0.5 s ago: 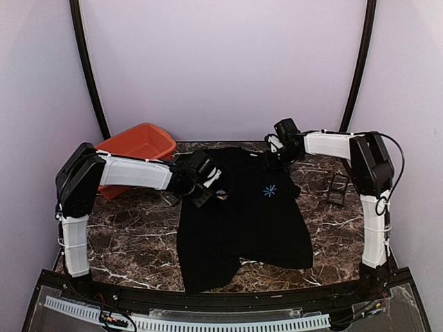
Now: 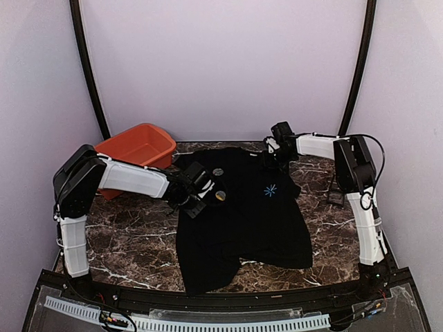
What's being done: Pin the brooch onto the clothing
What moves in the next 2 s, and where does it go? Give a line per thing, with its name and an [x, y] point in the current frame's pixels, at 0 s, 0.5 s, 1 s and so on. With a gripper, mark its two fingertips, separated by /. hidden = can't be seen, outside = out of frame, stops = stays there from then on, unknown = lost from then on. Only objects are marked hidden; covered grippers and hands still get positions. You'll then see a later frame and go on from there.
robot's left gripper: [195, 205]/[195, 205] [193, 207]/[193, 207] [180, 200]/[185, 205] [174, 170]/[195, 188] [138, 139]/[165, 149]
robot's right gripper: [262, 168]/[265, 168] [264, 161]/[269, 162] [268, 156]/[274, 157] [255, 142]/[275, 142] [282, 173]/[304, 165]

